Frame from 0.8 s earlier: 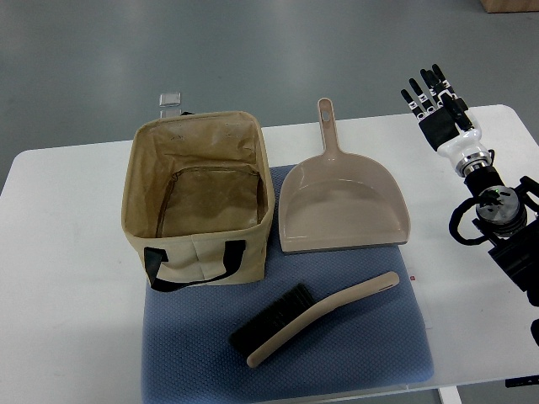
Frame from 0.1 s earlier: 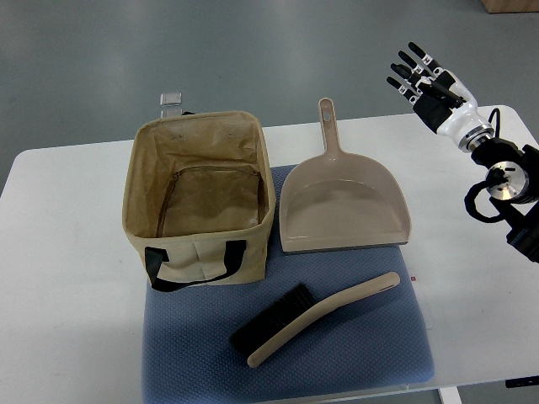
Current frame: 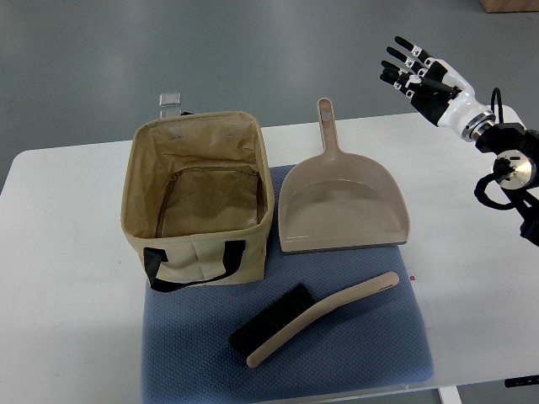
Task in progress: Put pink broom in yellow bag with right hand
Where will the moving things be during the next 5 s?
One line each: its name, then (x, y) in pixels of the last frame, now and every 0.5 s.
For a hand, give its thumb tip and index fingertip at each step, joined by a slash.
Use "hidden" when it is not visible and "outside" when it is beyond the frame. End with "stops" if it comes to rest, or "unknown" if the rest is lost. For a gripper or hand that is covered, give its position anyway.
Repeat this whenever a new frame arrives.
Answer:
pink broom with black bristles: (308, 318) (308, 318) (308, 318) (308, 318) (308, 318) (308, 318) (309, 319) (312, 325) (317, 320) (319, 253) (308, 167)
white and black robot hand: (382, 77)/(397, 39) (413, 176)/(372, 119) (409, 246)/(362, 190) (402, 290)/(351, 236) (395, 307)/(342, 256) (387, 313)/(340, 273) (379, 316)/(342, 290) (374, 317)/(345, 299) (368, 301)/(349, 289) (368, 222)/(351, 213) (364, 136)/(347, 125)

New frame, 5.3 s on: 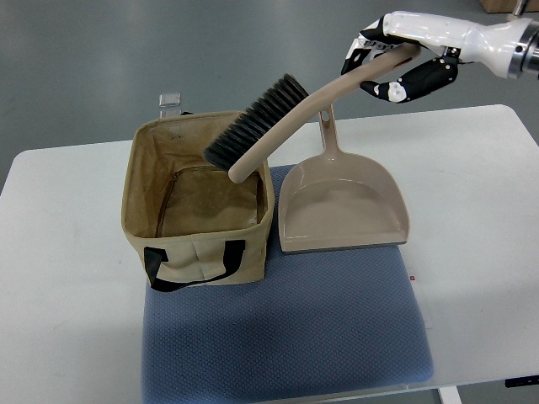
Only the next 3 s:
pink broom with black bristles: (301, 116) (214, 145) (205, 203) (208, 211) stops
white and black robot hand: (361, 85)/(344, 72) (263, 113)/(248, 103) (241, 170)/(225, 162) (248, 102)/(193, 29) (328, 53)/(315, 16) (401, 23)/(418, 12) (434, 58)/(435, 32)

